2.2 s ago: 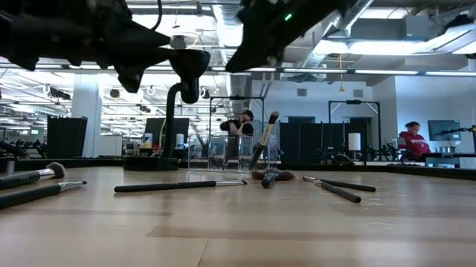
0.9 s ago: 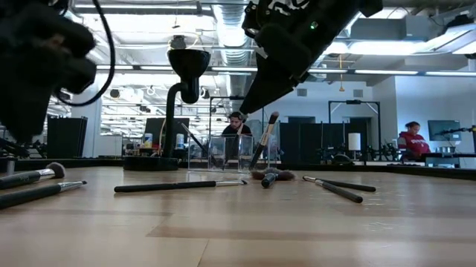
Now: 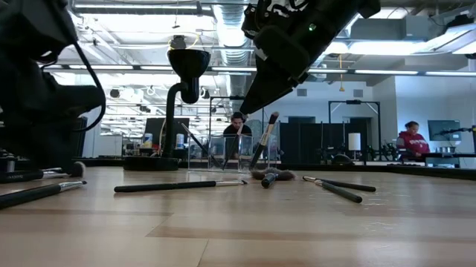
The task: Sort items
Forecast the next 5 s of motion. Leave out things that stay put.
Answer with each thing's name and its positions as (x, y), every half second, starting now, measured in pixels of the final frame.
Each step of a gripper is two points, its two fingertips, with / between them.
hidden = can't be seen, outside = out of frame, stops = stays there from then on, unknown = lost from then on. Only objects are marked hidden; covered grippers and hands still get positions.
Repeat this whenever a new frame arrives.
black brush with round fluffy head and silver ferrule: (36, 175) (53, 156) (70, 136) (83, 121) hidden hidden hidden hidden (170, 2) (202, 51) (218, 102)
robot's left gripper: (60, 182)/(68, 180) (82, 183)/(88, 181) (103, 179)/(106, 178) (135, 97)/(137, 95) outside outside outside outside outside outside outside
robot's right gripper: (243, 112)/(247, 112) (242, 111)/(246, 111) (238, 109)/(243, 110) (213, 49)/(216, 51) outside outside/(175, 4) outside outside outside (220, 39)/(221, 39) (212, 122)/(215, 122)

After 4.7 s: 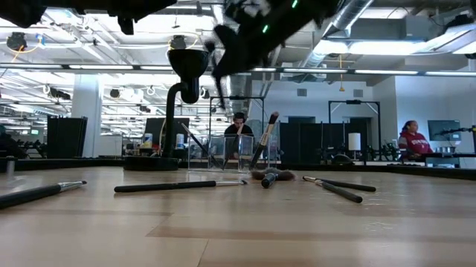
black brush with round fluffy head and silver ferrule: (217, 76) (219, 120) (222, 136) (222, 142) (225, 144) (226, 144) (228, 145) stops
thin black brush with small tip: (340, 184) (340, 184) (340, 184) (340, 184) (340, 184) (340, 184) (348, 183) (355, 182) (361, 182) (361, 182) (339, 166)
robot's left gripper: outside outside (177, 2)/outside (155, 34)/(152, 28) (137, 109)/(135, 105) (139, 103)/(137, 99) (140, 100)/(138, 95) (140, 100)/(138, 95) (139, 98)/(136, 94) (140, 98)/(137, 93) (150, 70)/(148, 64)
robot's right gripper: (214, 78)/(216, 78) (216, 124)/(218, 124) (218, 132)/(221, 132) (216, 128)/(225, 127) (246, 69)/(253, 73) (303, 151)/(312, 149) (311, 173)/(320, 173) (310, 180)/(317, 179) (319, 188)/(322, 188) (327, 190)/(329, 190) (302, 167)/(302, 167)

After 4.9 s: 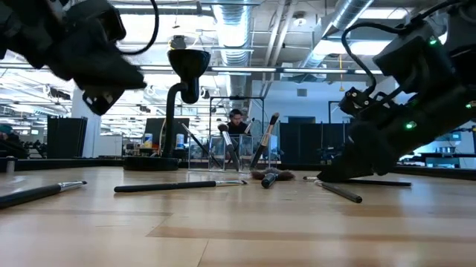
thin black brush with small tip: (358, 181) (266, 105) (223, 45) (219, 33) (219, 33) (220, 36) (218, 34) (215, 31) (212, 33) (203, 76) (192, 120)
robot's left gripper: (145, 84)/(143, 79) (171, 84)/(169, 79) (190, 30)/(188, 21) (188, 18)/(186, 9) (190, 22)/(189, 14) (190, 19)/(189, 10) (191, 18)/(190, 9) (190, 13)/(190, 9) (190, 12)/(190, 11) (189, 57)/(189, 57) (183, 91)/(183, 91)
robot's right gripper: (317, 181)/(317, 181) (236, 98)/(236, 99) (201, 32)/(201, 33) (197, 16)/(197, 17) (196, 18)/(197, 19) (197, 23)/(198, 23) (191, 15)/(191, 16) (191, 16)/(191, 17) (190, 26)/(193, 31) (222, 60)/(230, 63) (228, 67)/(235, 71)

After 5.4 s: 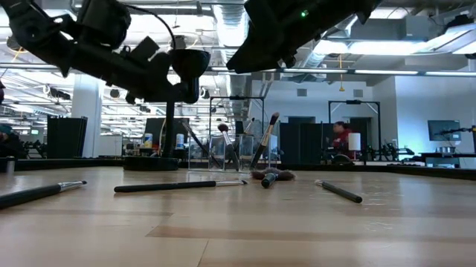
slim black brush with silver ferrule: (338, 191) (338, 191) (338, 191) (338, 191) (339, 191) (339, 191) (340, 191) (355, 189) (331, 123) (266, 34) hidden
robot's left gripper: (184, 100)/(185, 99) (188, 92)/(190, 89) (185, 71)/(185, 68) (184, 77)/(183, 74) (183, 78)/(183, 75) (185, 80)/(185, 77) (185, 81)/(186, 78) (185, 81)/(186, 78) (186, 79)/(186, 76) (185, 50)/(183, 45) (187, 7)/(184, 2)
robot's right gripper: (228, 67)/(235, 71) (228, 69)/(235, 73) (247, 101)/(255, 106) (295, 131)/(306, 133) (313, 136)/(325, 140) (304, 171)/(316, 173) (314, 186)/(327, 187) (316, 197)/(318, 197) (292, 133)/(294, 134) (218, 28)/(219, 28) outside

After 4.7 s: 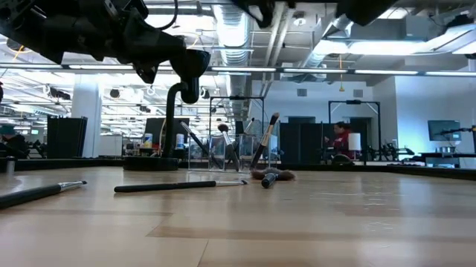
slim black brush with silver ferrule: (238, 4) hidden hidden (188, 1) (186, 17) (187, 39) (195, 71) (207, 103) (205, 116) stops
robot's left gripper: (185, 49)/(183, 44) outside outside outside (190, 20)/(190, 19) (191, 39)/(191, 39) (199, 80)/(199, 80) (208, 120)/(209, 120) (207, 126)/(209, 126) (206, 126)/(209, 127) (202, 127)/(209, 127)
robot's right gripper: outside outside outside outside outside outside (272, 11)/(278, 21) (263, 61)/(267, 64) stops

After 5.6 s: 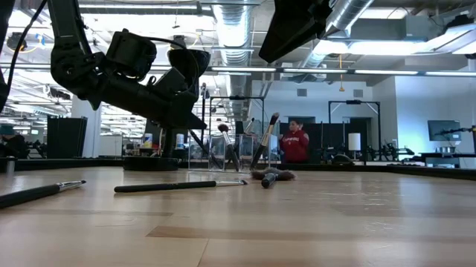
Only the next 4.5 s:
slim black brush with silver ferrule: (203, 119) (205, 118) (206, 117) (206, 117) (205, 123) (203, 133) (200, 139) (197, 142) stops
robot's left gripper: (205, 127)/(206, 127) (204, 127)/(208, 127) (205, 127)/(210, 126) (205, 127)/(210, 126) (204, 130)/(209, 130) (204, 131)/(208, 131) (191, 113)/(194, 112) (171, 99)/(170, 94) stops
robot's right gripper: (262, 58)/(267, 61) (262, 58)/(267, 61) (212, 69)/(217, 70) (202, 105)/(203, 105) (199, 107)/(199, 107) (200, 107)/(200, 107) (216, 37)/(216, 37) (243, 93)/(247, 95) (259, 153)/(278, 155) (260, 179)/(276, 181)

